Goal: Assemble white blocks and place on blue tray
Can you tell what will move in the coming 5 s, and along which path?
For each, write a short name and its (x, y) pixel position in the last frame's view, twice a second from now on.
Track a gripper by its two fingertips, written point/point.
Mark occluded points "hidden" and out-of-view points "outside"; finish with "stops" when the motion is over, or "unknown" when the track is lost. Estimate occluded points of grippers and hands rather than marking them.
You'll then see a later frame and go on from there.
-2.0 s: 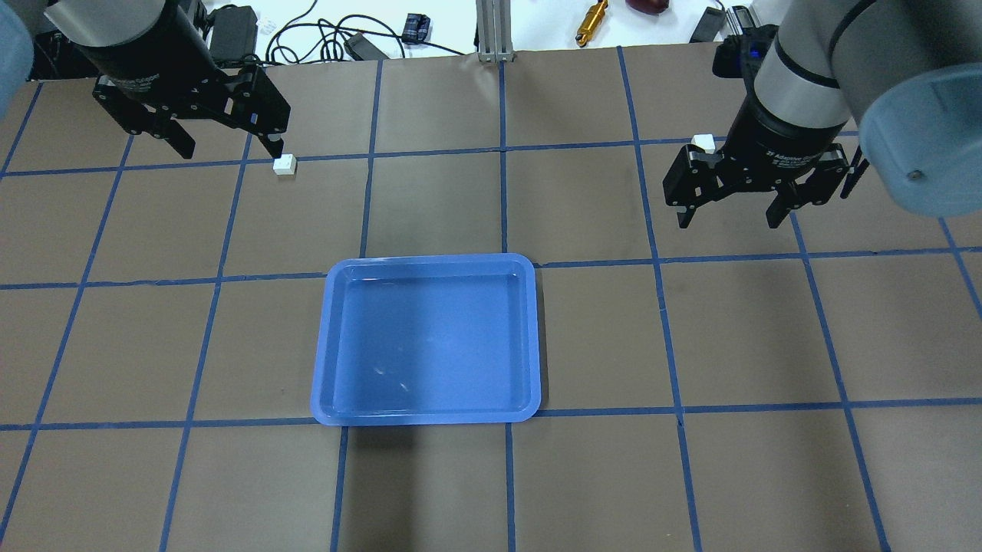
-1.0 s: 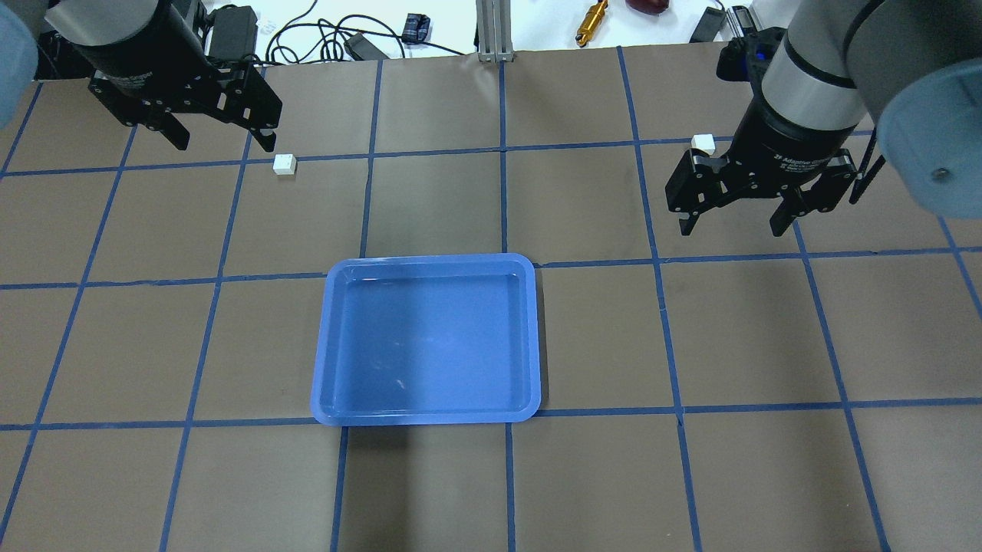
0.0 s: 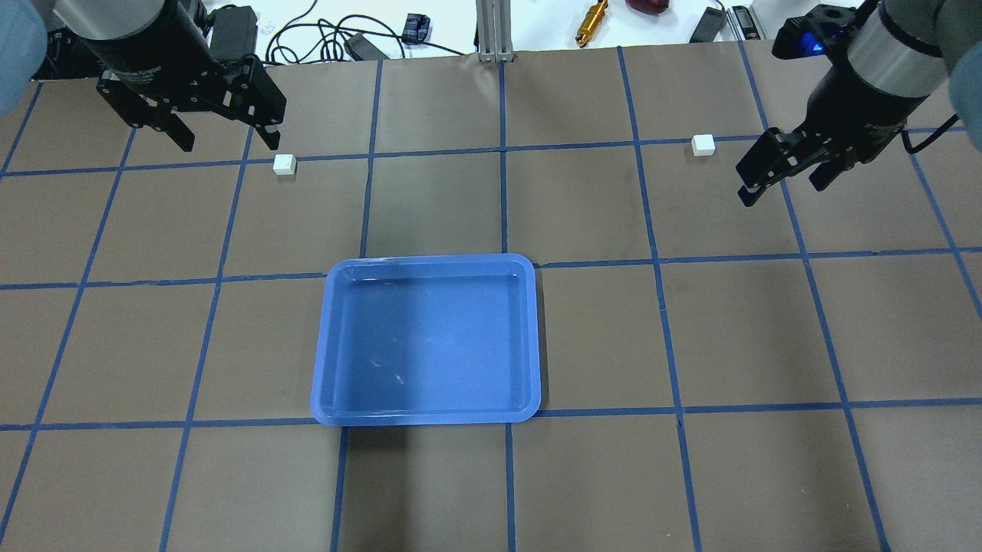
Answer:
small white block: (284, 166) (284, 166) (284, 166) (284, 166) (284, 166) (284, 166) (283, 164) (281, 160) (278, 156) (285, 168) (327, 205)
robot's left gripper: (196, 145)/(274, 143) (223, 152)/(288, 150) (240, 140)/(296, 139) (245, 146)/(296, 146) (246, 152)/(293, 155) (254, 158)/(299, 161) (259, 166)/(303, 167) (267, 169)/(299, 170) (271, 163)/(288, 164) (281, 175)/(300, 176) (322, 215)/(342, 215)
robot's right gripper: (745, 199)/(812, 186) (792, 149)/(832, 118) (782, 121)/(802, 85) (768, 132)/(776, 95) (755, 139)/(753, 100) (743, 150)/(737, 111) (733, 161)/(726, 122) (722, 159)/(714, 120) (717, 160)/(710, 123) (712, 160)/(705, 131) (709, 154)/(706, 140)

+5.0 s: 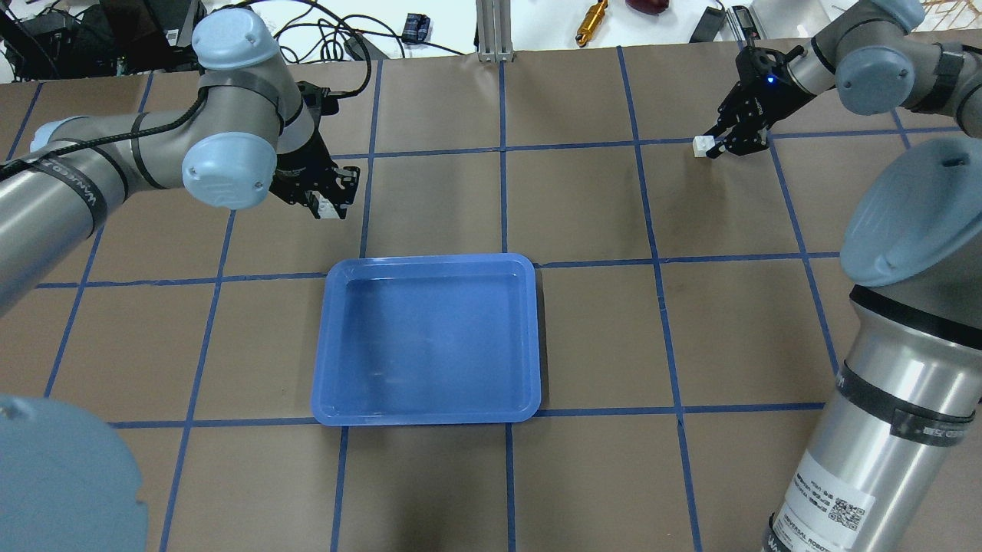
small white block: (327, 205) (371, 271) (398, 313) (409, 329) (412, 335) stops
small white block: (704, 146) (696, 142) (674, 140) (638, 163) (595, 200) (558, 234) (529, 261) (498, 284) (471, 307) (461, 315) (457, 316)
robot's left gripper: (322, 215)/(342, 215) (370, 280)/(392, 280) (395, 327)/(416, 325) (404, 337)/(425, 334) (404, 345)/(427, 341) (389, 338)/(435, 331) (384, 320)/(417, 312) (384, 329)/(395, 326) (393, 342)/(397, 341) (397, 345)/(401, 344) (401, 346)/(404, 345)
robot's right gripper: (709, 154)/(706, 140) (703, 149)/(699, 135) (684, 145)/(679, 131) (644, 172)/(640, 156) (598, 211)/(596, 194) (559, 244)/(559, 225) (527, 275)/(527, 255) (490, 299)/(490, 278) (475, 317)/(476, 297) (465, 327)/(466, 306) (460, 327)/(462, 307)

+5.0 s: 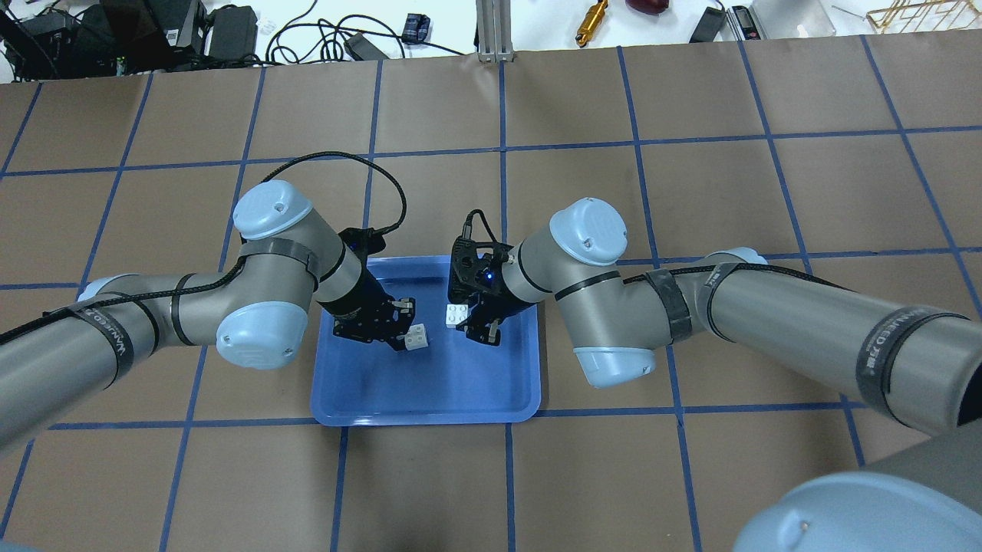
small white block: (457, 316) (451, 322) (449, 323) (447, 322) (442, 330) stops
robot's right gripper: (460, 327)/(462, 307) (452, 334)/(454, 314) (451, 333)/(453, 313) (450, 333)/(451, 313) (446, 341)/(447, 322) (444, 344)/(446, 324) (443, 351)/(446, 315) (444, 350)/(450, 299) (453, 317)/(469, 268) (535, 245)/(569, 211) (649, 188)/(709, 177)

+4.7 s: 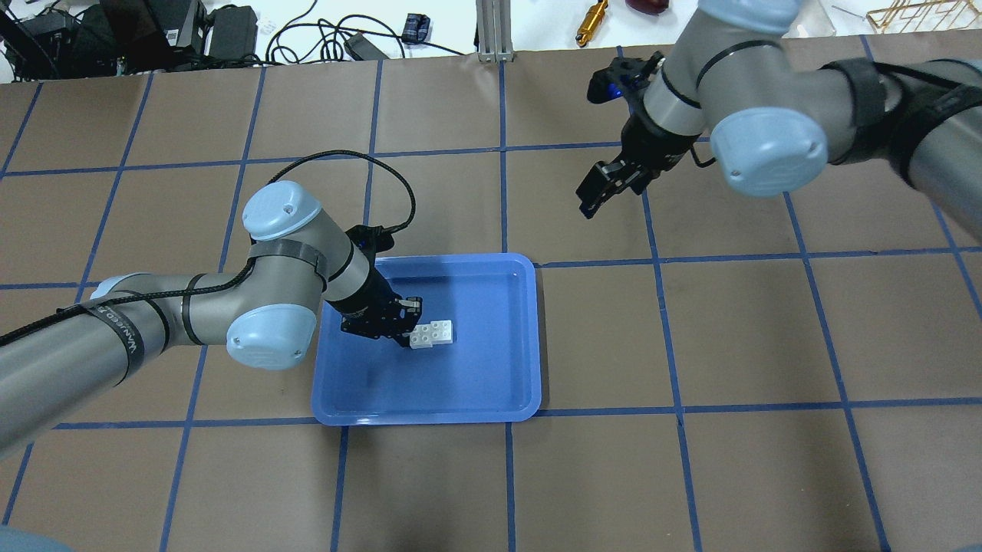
robot's left gripper: (408, 342)/(410, 342) (411, 343)/(413, 343) (413, 343)/(415, 343) (415, 342)/(417, 342) (400, 306)/(404, 305) (353, 262)/(361, 261) (291, 211)/(306, 210) (234, 195)/(277, 196) (202, 184)/(281, 184) (208, 199)/(286, 198) (213, 202)/(290, 202)
robot's right gripper: (585, 214)/(631, 192) (677, 177)/(745, 170) (688, 162)/(761, 163) (677, 166)/(755, 168) (685, 191)/(766, 190) (687, 193)/(768, 192) (687, 197)/(767, 195) (681, 222)/(759, 221) (676, 249)/(751, 249) stops

